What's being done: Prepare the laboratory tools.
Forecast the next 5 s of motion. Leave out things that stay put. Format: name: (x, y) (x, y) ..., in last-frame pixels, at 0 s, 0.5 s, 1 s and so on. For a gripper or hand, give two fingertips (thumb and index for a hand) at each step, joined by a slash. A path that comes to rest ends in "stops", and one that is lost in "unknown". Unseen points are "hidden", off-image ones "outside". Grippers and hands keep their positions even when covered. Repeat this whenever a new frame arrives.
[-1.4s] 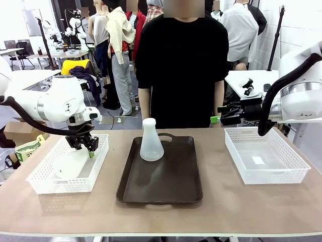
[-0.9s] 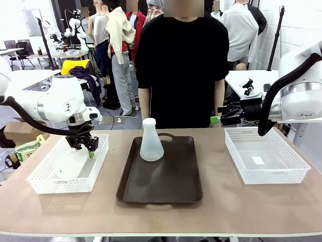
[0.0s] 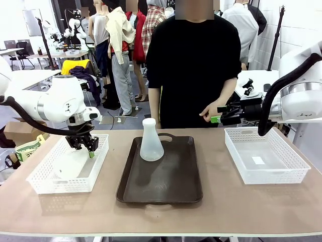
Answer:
translucent conical flask with white cap: (72, 162) (72, 162) (56, 147) (55, 146) (58, 142) (73, 124) (92, 111) (100, 118) (103, 118) (131, 135) (160, 155)
human hand: (200, 115)/(207, 121) (195, 108)/(201, 115) (191, 105)/(190, 112) (183, 114)/(185, 125) (180, 117)/(184, 129) stops
robot's left gripper: (92, 157)/(82, 155) (92, 157)/(82, 155) (80, 143)/(71, 142) (81, 138)/(71, 137) (81, 139)/(71, 137) (92, 125)/(84, 124) (112, 97)/(110, 94) (116, 99)/(117, 99) (119, 97)/(120, 96) (152, 122)/(155, 116) (174, 145)/(177, 135)

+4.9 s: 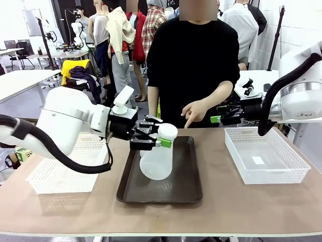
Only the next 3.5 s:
translucent conical flask with white cap: (158, 153) (168, 160) (168, 165) stops
human hand: (182, 115)/(185, 129) (181, 117)/(184, 131) (183, 117)/(187, 131) (185, 116)/(189, 131) (207, 121)/(211, 128) outside outside outside
robot's left gripper: (171, 144)/(175, 134) (180, 150)/(182, 141) (182, 156)/(183, 147) (175, 160)/(178, 147) (168, 163)/(171, 149) stops

